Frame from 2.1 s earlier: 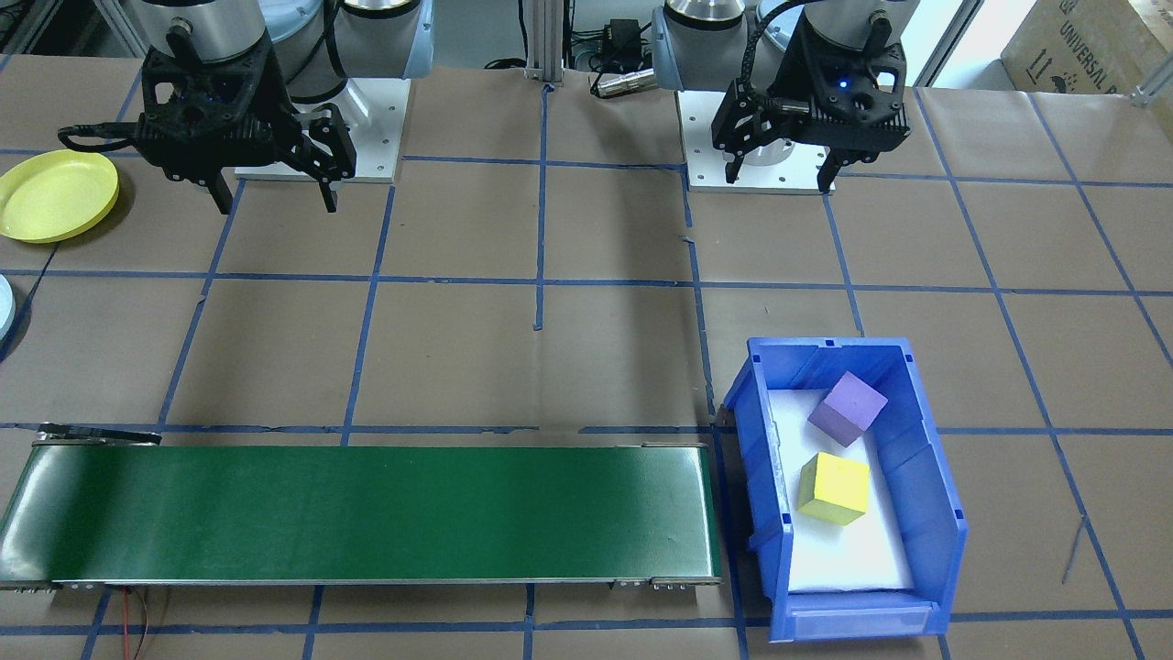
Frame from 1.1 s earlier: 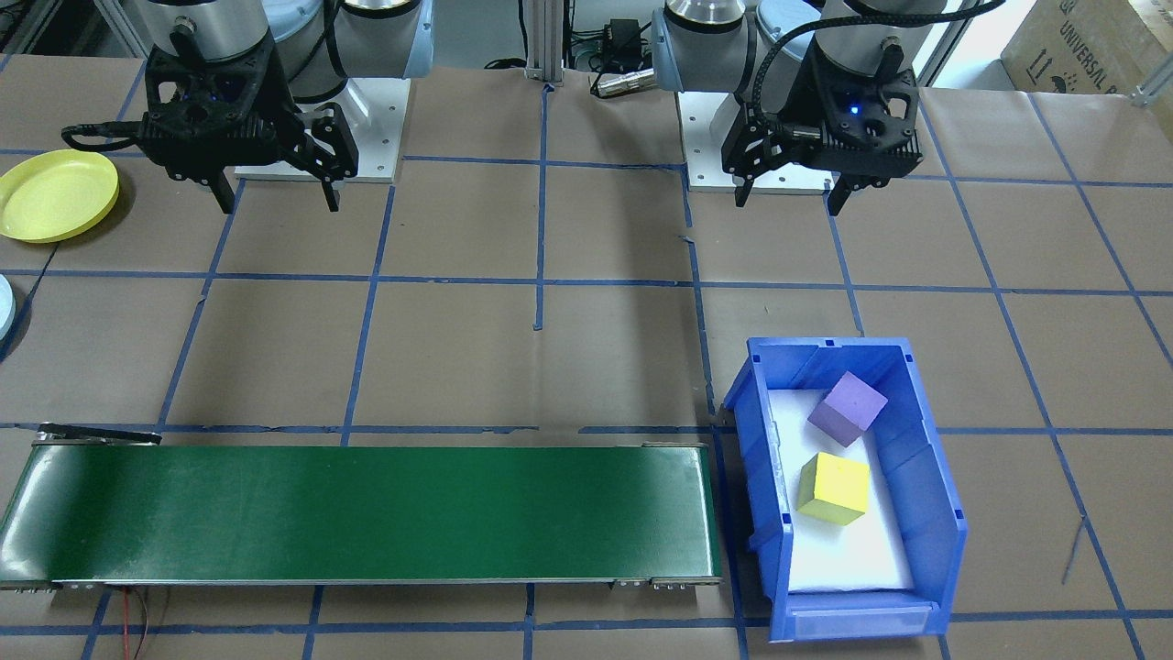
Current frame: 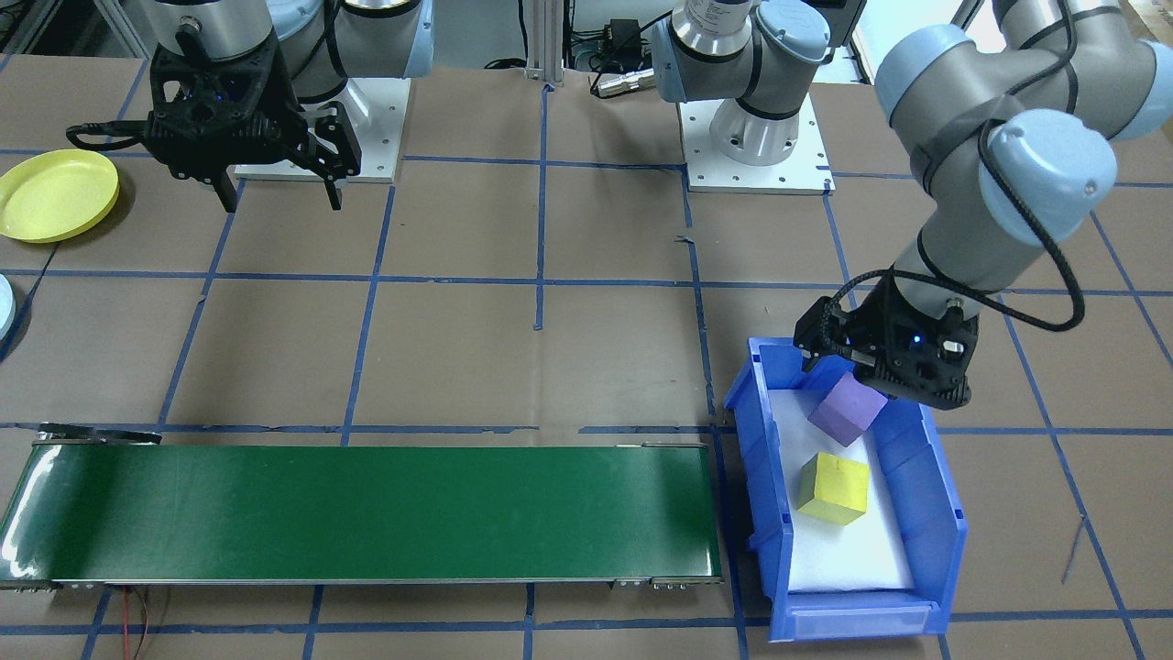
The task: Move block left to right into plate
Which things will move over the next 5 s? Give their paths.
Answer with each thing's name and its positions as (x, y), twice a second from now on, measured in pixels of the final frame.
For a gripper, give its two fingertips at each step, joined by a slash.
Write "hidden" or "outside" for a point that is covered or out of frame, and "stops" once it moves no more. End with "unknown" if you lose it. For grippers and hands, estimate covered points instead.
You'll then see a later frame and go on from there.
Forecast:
yellow block: (834, 488) (834, 488) (834, 488) (836, 488) (840, 488) (840, 457) (838, 389) (797, 406) (743, 452) (689, 498) (650, 508)
robot's left gripper: (889, 396)/(810, 371) (885, 475)/(808, 445) (872, 510)/(800, 480) (873, 510)/(803, 479) (842, 492)/(820, 482) (874, 462)/(851, 453) (869, 368)/(843, 359) (774, 434)/(750, 426) (705, 486)/(683, 478) (724, 506)/(650, 478) (741, 477)/(664, 453)
robot's right gripper: (335, 204)/(238, 206) (334, 203)/(237, 206) (334, 199)/(237, 201) (336, 200)/(240, 202) (336, 201)/(240, 204) (336, 201)/(239, 204) (332, 203)/(235, 205) (330, 204)/(233, 206) (332, 205)/(236, 207) (333, 205)/(240, 209) (273, 237)/(182, 234)

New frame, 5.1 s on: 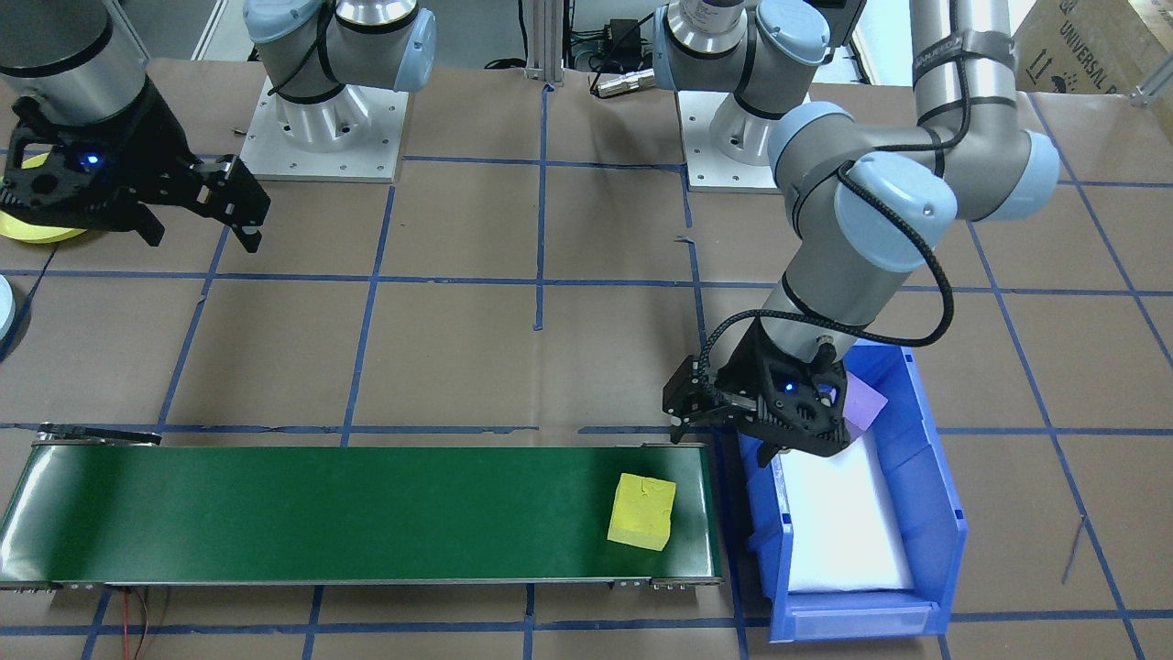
yellow block: (642, 510) (612, 510) (584, 510) (555, 511) (527, 511) (499, 510) (471, 511) (443, 511) (415, 511) (387, 511) (359, 511)
robot's left gripper: (758, 460)/(679, 439) (871, 423)/(792, 400) (876, 431)/(806, 394) (863, 432)/(802, 385) (871, 438)/(813, 390) (869, 442)/(812, 395) (866, 442)/(810, 396) (869, 441)/(814, 395) (848, 434)/(821, 411) (858, 440)/(833, 421) (859, 440)/(828, 421)
robot's right gripper: (253, 246)/(162, 240) (198, 306)/(116, 297) (195, 416)/(119, 412) (174, 449)/(99, 445) (147, 449)/(74, 443) (143, 443)/(70, 437) (142, 445)/(67, 442) (162, 448)/(89, 454) (206, 441)/(141, 446) (219, 452)/(156, 456) (231, 486)/(173, 500)

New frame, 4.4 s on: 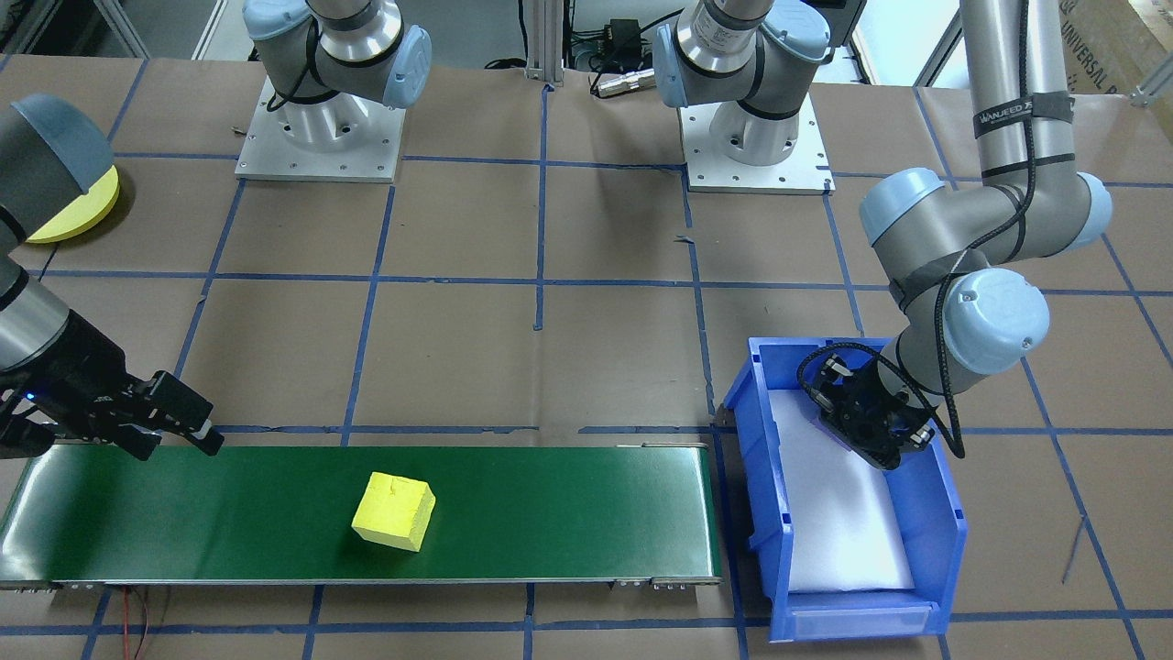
yellow block: (392, 511) (365, 511) (337, 510) (310, 510) (282, 510) (255, 511) (231, 511) (200, 506) (157, 493) (107, 394) (56, 268)
purple block: hidden hidden hidden (686, 427) (660, 456) (631, 489) (607, 505) (582, 508) (553, 508) (524, 508) (495, 508)
robot's left gripper: (853, 438)/(829, 418) (868, 443)/(837, 424) (795, 431)/(760, 409) (709, 439)/(674, 413) (672, 493)/(638, 465) (692, 520)/(626, 467) (711, 511)/(640, 464) (804, 413)/(721, 375) (848, 254)/(761, 220) (846, 219)/(760, 186) (845, 208)/(758, 179)
robot's right gripper: (218, 448)/(155, 452) (230, 480)/(172, 493) (231, 500)/(176, 512) (239, 506)/(186, 518) (246, 514)/(196, 524) (253, 517)/(204, 526) (249, 522)/(198, 529) (239, 527)/(202, 531) (191, 518)/(161, 519) (35, 405)/(9, 401) outside

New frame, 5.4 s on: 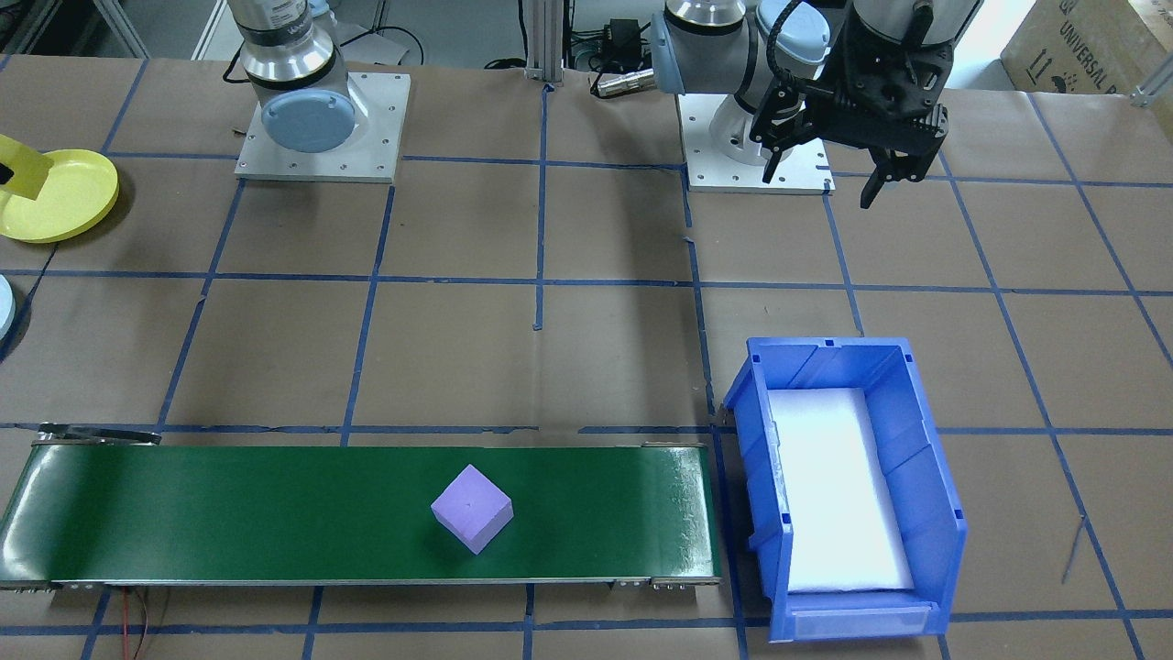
yellow block: (15, 167) (24, 177) (34, 186) stops
purple block: (471, 508) (440, 508) (408, 508) (377, 509) (346, 510) (313, 510) (284, 509) (257, 508) (232, 505) (212, 498) (192, 491)
robot's left gripper: (859, 201)/(770, 178) (852, 199)/(763, 176) (829, 202)/(743, 174) (829, 202)/(743, 174) (835, 193)/(748, 179) (839, 197)/(752, 186) (867, 194)/(778, 193) (877, 192)/(788, 195) (867, 196)/(780, 198) stops
robot's right gripper: (10, 184)/outside (28, 190)/outside (16, 195)/outside (12, 288)/outside (125, 421)/(65, 413) (184, 482)/(133, 481) (215, 519)/(162, 523) (236, 526)/(183, 530) (256, 524)/(206, 520) (261, 506)/(206, 502) (239, 497)/(176, 496)

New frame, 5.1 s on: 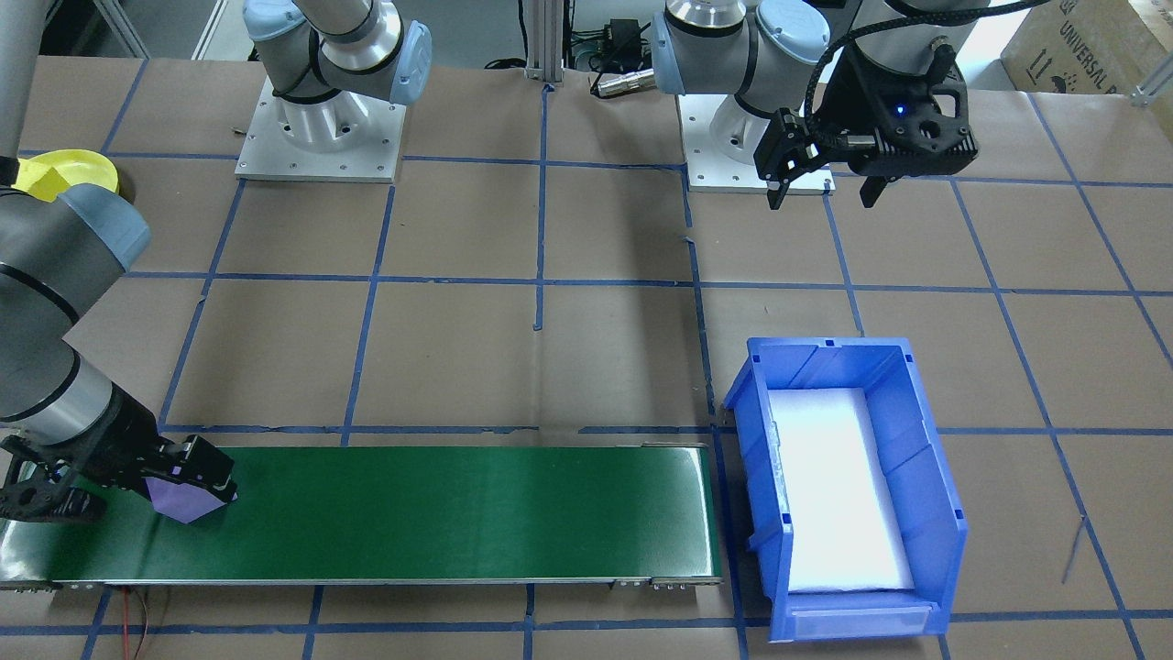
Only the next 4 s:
purple block: (187, 490) (130, 484) (72, 478) hidden hidden hidden hidden hidden hidden
robot's right gripper: (232, 494)/(165, 495) (203, 483)/(147, 492) (136, 479)/(104, 483) outside outside outside outside (67, 302)/outside (246, 261)/(154, 245)

